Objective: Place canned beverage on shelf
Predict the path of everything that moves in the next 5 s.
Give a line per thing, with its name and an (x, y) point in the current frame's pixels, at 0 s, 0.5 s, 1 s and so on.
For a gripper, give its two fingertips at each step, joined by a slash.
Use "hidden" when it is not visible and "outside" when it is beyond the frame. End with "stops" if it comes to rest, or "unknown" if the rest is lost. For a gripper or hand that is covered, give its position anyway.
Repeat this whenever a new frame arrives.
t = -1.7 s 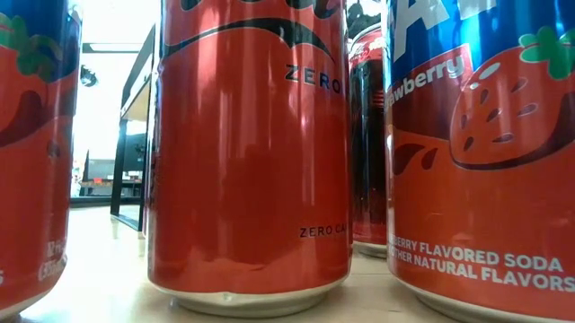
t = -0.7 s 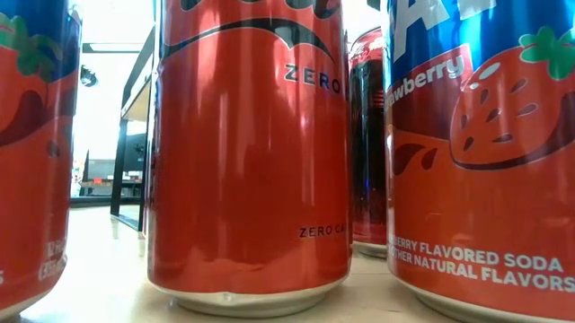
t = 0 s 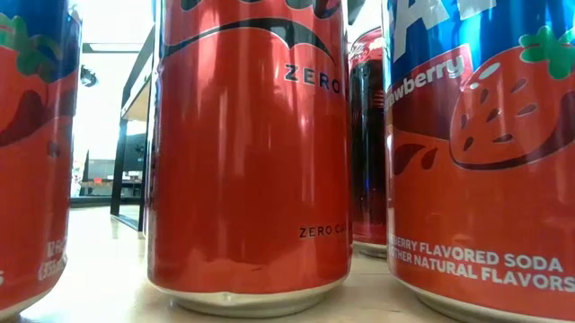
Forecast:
red and black Star Wars can: (394, 140) (394, 140) (395, 140) (401, 140) (405, 140) stops

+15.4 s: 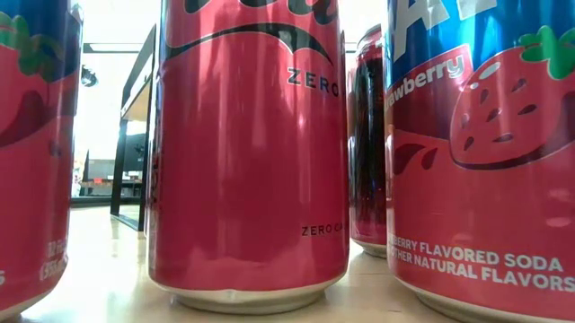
red Coca-Cola Zero can: (249, 131) (249, 127) (271, 75) (313, 15) (330, 44) (329, 67) (321, 71) stops
red and black Star Wars can: (406, 140) (406, 140) (409, 140) (416, 142) stops

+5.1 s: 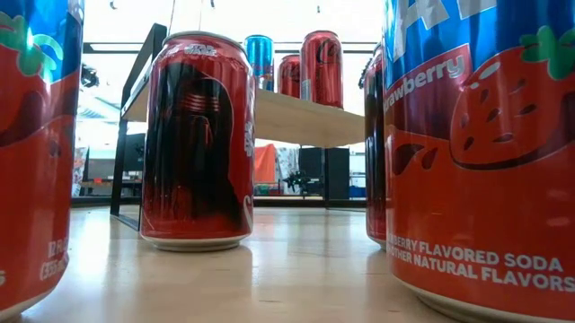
red and black Star Wars can: (199, 143) (199, 143) (199, 143) (198, 143) (223, 91) (254, 26) (235, 8) (182, 22) (174, 53) (190, 63) (213, 67)
right gripper: outside (247, 57)/(287, 0) (195, 66)/(243, 56) (199, 93)/(210, 89) outside outside outside outside (185, 49)/(164, 56) (204, 52)/(181, 58) (229, 56)/(201, 60)

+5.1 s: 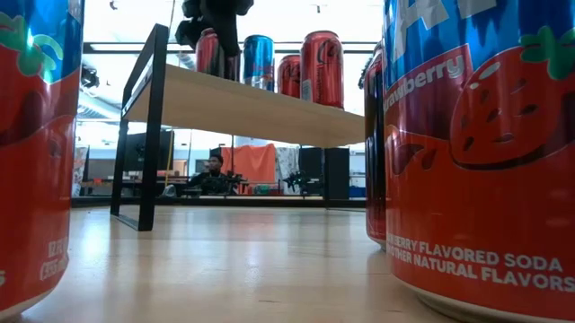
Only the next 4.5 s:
right gripper: (234, 57)/(205, 61) (235, 58)/(206, 62) (240, 52)/(203, 57) (235, 37)/(195, 28) outside outside outside (446, 32)/(392, 48) (448, 73)/(396, 82) (445, 76)/(400, 85)

